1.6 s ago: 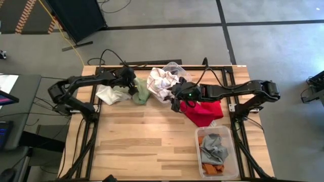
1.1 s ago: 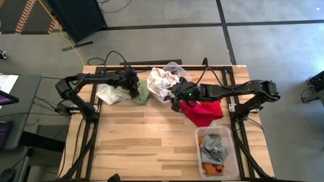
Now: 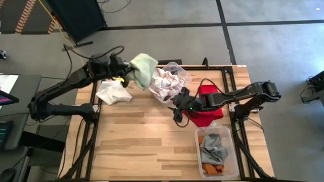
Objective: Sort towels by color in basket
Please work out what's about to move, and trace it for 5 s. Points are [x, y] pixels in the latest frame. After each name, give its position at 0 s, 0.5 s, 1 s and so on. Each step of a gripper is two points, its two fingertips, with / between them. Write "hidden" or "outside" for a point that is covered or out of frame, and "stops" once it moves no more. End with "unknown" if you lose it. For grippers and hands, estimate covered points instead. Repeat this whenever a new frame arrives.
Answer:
light green towel: [142, 71] [154, 73] [166, 74] [172, 77] [172, 80] [170, 80] [168, 79] [165, 78] stops
white checked towel: [167, 84] [166, 85] [166, 87] [165, 88] [163, 89] [162, 89] stops
robot's left gripper: [134, 66]/[134, 67] [152, 61]/[152, 61] [164, 66]/[164, 66] [168, 75]/[168, 75] [168, 81]/[168, 82] [165, 77]/[166, 81] [159, 79]/[159, 85] [155, 104]/[153, 111] [151, 122]/[149, 129] [151, 128]/[149, 134] [150, 128]/[148, 134]
robot's right gripper: [168, 107]/[170, 99] [173, 115]/[177, 107] [179, 120]/[182, 113] [179, 121]/[183, 113] [180, 111]/[184, 103] [179, 106]/[184, 99] [190, 101]/[195, 95] [196, 110]/[199, 103] [198, 112]/[202, 105] [198, 116]/[201, 109] [196, 118]/[199, 112]

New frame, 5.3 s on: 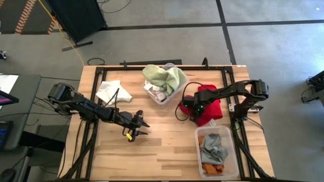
crimson towel: [197, 110] [194, 112] [190, 114] [198, 131] [207, 149] [211, 151] stops
robot's right gripper: [196, 113]/[197, 112] [193, 105]/[193, 104] [190, 110]/[190, 110] [206, 143]/[206, 142] [213, 154]/[213, 154] [212, 158]/[212, 157] [210, 158]/[211, 157] [208, 150]/[211, 144] [207, 119]/[211, 113] [205, 107]/[210, 99] [204, 106]/[210, 98]

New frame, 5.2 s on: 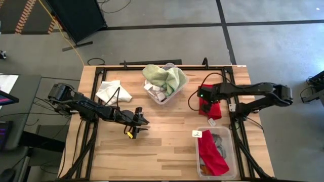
red towel: [210, 102] [210, 103] [208, 108] [204, 111] [194, 112] [199, 130] [211, 146] [209, 148] [212, 150] [214, 151] [215, 152]
robot's left gripper: [150, 123]/[148, 129] [149, 123]/[148, 129] [149, 123]/[148, 129] [149, 123]/[148, 129] [149, 123]/[148, 129] [149, 123]/[148, 129] [149, 122]/[148, 128] [149, 122]/[148, 128] [149, 122]/[148, 128] [148, 122]/[146, 128] [134, 105]/[135, 111]
robot's right gripper: [203, 106]/[209, 97] [203, 108]/[209, 99] [202, 110]/[204, 106] [203, 111]/[203, 111] [196, 111]/[196, 111] [205, 130]/[205, 129] [217, 149]/[217, 148] [210, 156]/[210, 156] [210, 157]/[211, 157] [214, 154]/[217, 147] [202, 140]/[205, 131]

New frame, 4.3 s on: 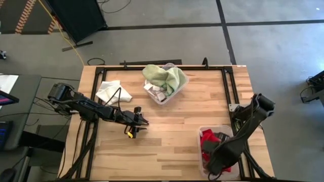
plain white towel: [113, 93] [113, 93] [113, 93] [113, 93] [118, 93] [125, 93] [128, 94] [133, 94] [148, 90] [160, 84] [161, 84]
robot's left gripper: [148, 122]/[147, 128] [142, 117]/[142, 123] [123, 94]/[126, 101] [114, 88]/[122, 95] [113, 93]/[121, 98] [123, 97]/[128, 101] [127, 99]/[127, 100] [134, 95]/[134, 95] [144, 89]/[144, 89] [157, 81]/[157, 81] [162, 82]/[162, 82]
robot's right gripper: [214, 153]/[216, 149] [210, 150]/[213, 140] [191, 128]/[195, 118] [179, 121]/[181, 112] [179, 121]/[181, 112] [179, 123]/[180, 114] [179, 123]/[180, 114] [178, 122]/[180, 112] [178, 120]/[179, 111] stops

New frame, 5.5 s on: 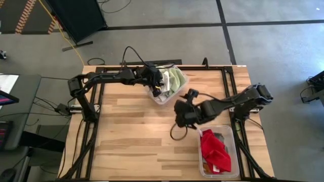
robot's left gripper: [163, 86]/[163, 86] [162, 85]/[163, 88] [160, 84]/[161, 88] [153, 87]/[154, 92] [144, 85]/[144, 91] [137, 85]/[138, 91] [130, 87]/[131, 92] [127, 97]/[127, 103] [129, 100]/[129, 106] stops
robot's right gripper: [176, 104]/[180, 96] [169, 89]/[173, 81] [164, 82]/[168, 75] [162, 85]/[166, 78] [163, 84]/[167, 77] [170, 82]/[174, 74] [191, 95]/[193, 85] [201, 106]/[202, 97] [207, 105]/[208, 97] [207, 102]/[209, 95] [204, 101]/[207, 95]

